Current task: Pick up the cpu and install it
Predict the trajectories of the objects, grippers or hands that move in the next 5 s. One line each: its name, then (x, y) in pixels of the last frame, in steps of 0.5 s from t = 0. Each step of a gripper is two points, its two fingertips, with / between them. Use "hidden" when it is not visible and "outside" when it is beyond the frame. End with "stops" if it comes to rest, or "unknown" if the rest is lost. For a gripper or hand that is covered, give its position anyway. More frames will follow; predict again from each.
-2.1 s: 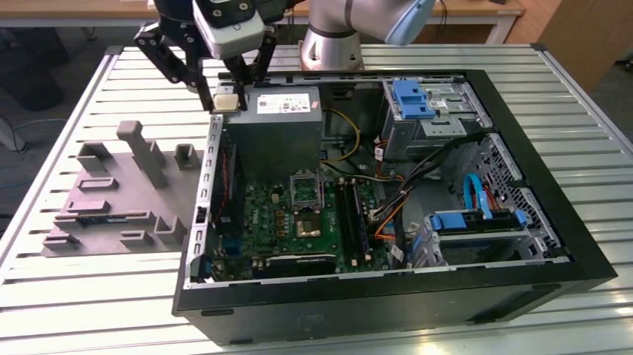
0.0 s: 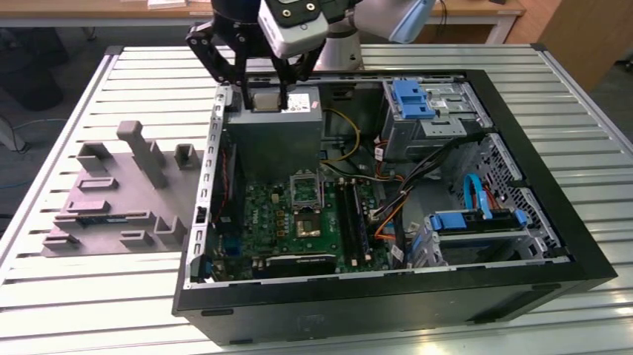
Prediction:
square silver CPU chip: (266, 102) (271, 102) (277, 102) (278, 102) (278, 102) (282, 102) (290, 103) (301, 104) (307, 104) stops
gripper: (284, 106)/(253, 107) (292, 106)/(261, 107) (295, 106)/(264, 106) (295, 106)/(265, 106) (295, 107)/(265, 107) (299, 107)/(269, 108) (307, 107)/(277, 108) (318, 107)/(288, 108) (324, 107)/(293, 108) stops

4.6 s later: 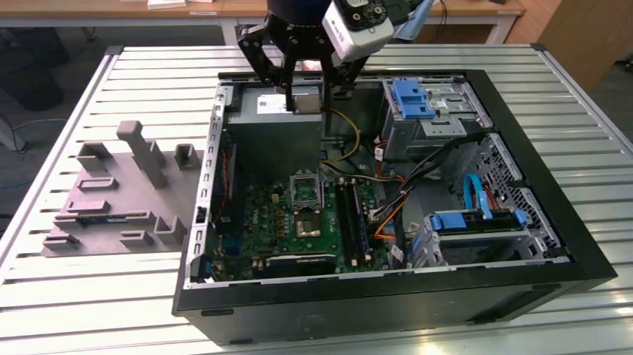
square silver CPU chip: (308, 104) (308, 108) (308, 112) (308, 117) (309, 120) (308, 124) (308, 129) (308, 134) (308, 138) (308, 142) (308, 147)
gripper: (325, 107)/(294, 108) (325, 107)/(294, 108) (325, 112)/(294, 112) (325, 119)/(295, 119) (325, 124)/(295, 125) (324, 128)/(295, 129) (324, 134)/(295, 135) (324, 138)/(295, 139) (324, 141)/(295, 142) (324, 145)/(295, 147) (324, 150)/(296, 151)

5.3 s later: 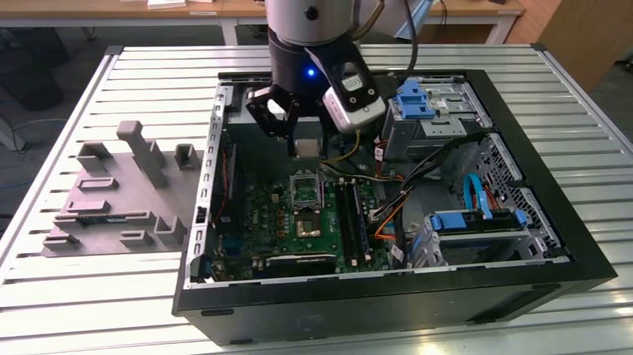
square silver CPU chip: (308, 149) (308, 150) (308, 150) (308, 151) (308, 155) (308, 160) (308, 166) (308, 171) (308, 175) (308, 179) (308, 184)
gripper: (323, 152)/(296, 154) (323, 153)/(296, 154) (323, 154)/(296, 155) (324, 156)/(296, 157) (323, 159)/(296, 161) (323, 165)/(296, 166) (323, 171)/(296, 172) (323, 176)/(296, 177) (323, 180)/(296, 181) (323, 184)/(297, 185) (323, 188)/(297, 189)

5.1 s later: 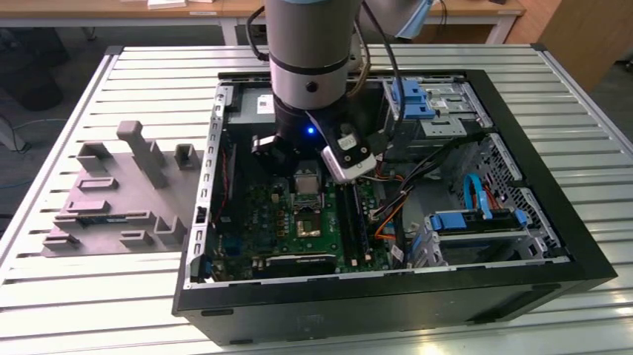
square silver CPU chip: (308, 184) (308, 189) (308, 193) (308, 196) (308, 196) (308, 196) (308, 197) (308, 198) stops
gripper: (323, 189)/(297, 190) (323, 193)/(297, 194) (322, 196)/(297, 198) (322, 199)/(298, 201) (322, 200)/(298, 201) (322, 200)/(298, 201) (322, 200)/(298, 202) (322, 201)/(298, 203) (322, 204)/(298, 205) stops

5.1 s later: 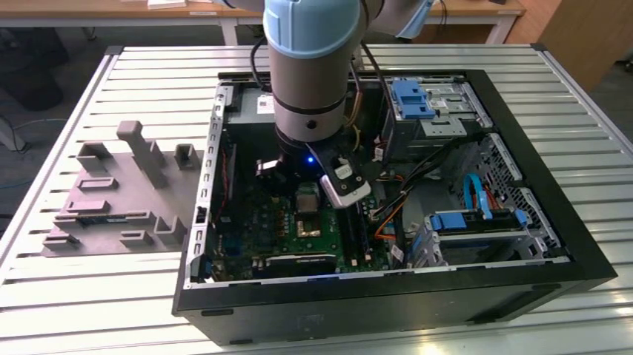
square silver CPU chip: (308, 203) (308, 204) (308, 207) (308, 209) (308, 212) (308, 215) (308, 217) (308, 219) stops
gripper: (322, 207)/(298, 208) (322, 207)/(298, 209) (322, 210)/(298, 211) (322, 212)/(298, 214) (322, 216)/(298, 217) (322, 219)/(298, 220) (323, 222)/(299, 224) stops

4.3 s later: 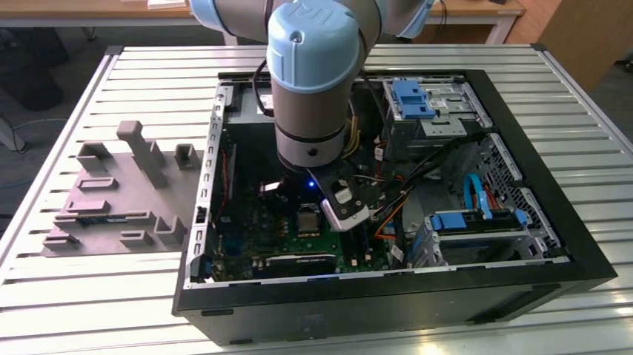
gripper: (323, 226)/(299, 227) (323, 227)/(299, 228) (323, 228)/(299, 229) (323, 229)/(299, 230) (323, 229)/(299, 230) (324, 229)/(298, 230) (325, 228)/(297, 230) (325, 226)/(297, 227) (323, 222)/(299, 224) (316, 221)/(306, 222) (311, 221)/(311, 221)

